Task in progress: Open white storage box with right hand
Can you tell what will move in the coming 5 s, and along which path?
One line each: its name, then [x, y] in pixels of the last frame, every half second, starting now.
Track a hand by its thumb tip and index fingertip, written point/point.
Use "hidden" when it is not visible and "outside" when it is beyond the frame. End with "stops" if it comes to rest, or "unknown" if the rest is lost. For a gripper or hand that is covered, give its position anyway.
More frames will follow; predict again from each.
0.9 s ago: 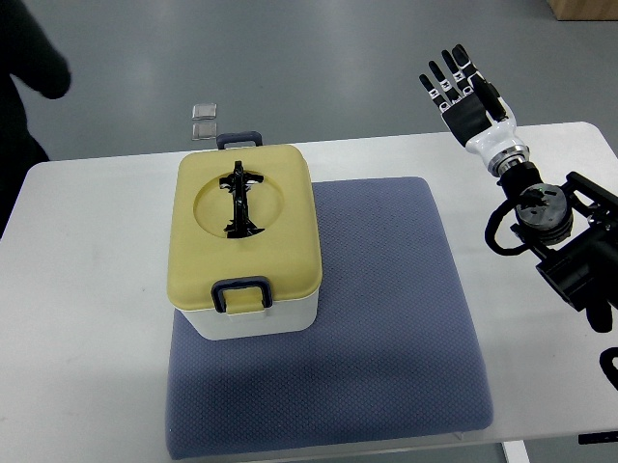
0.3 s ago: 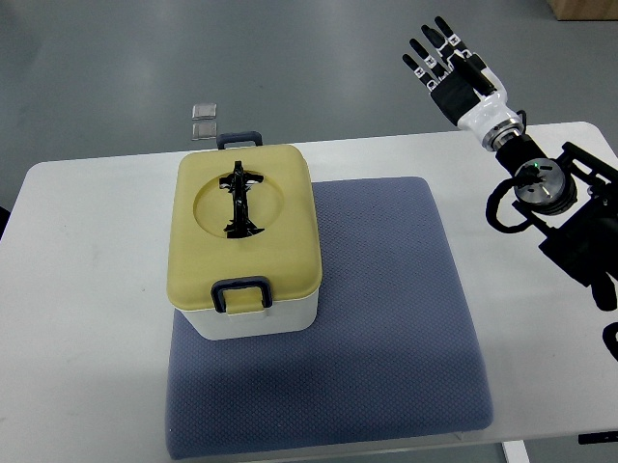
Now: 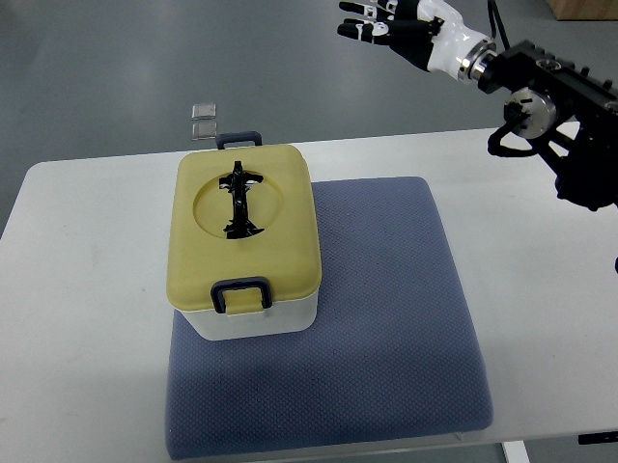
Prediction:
yellow lid with black handle: [244, 225] [244, 225] [244, 225] [244, 225] [240, 216] [282, 155] [412, 156] [421, 222] [403, 247] [388, 256] [388, 253]
white five-fingered robot hand: [378, 39]/[340, 30] [295, 152]/[209, 108] [281, 180]/[193, 147] [261, 200]/[198, 181] [246, 179]/[210, 181] [297, 108]/[271, 110] [428, 112]/[403, 112] [432, 187]/[406, 184] [414, 216]/[367, 191] [404, 222]/[334, 171] [419, 169]/[369, 102]

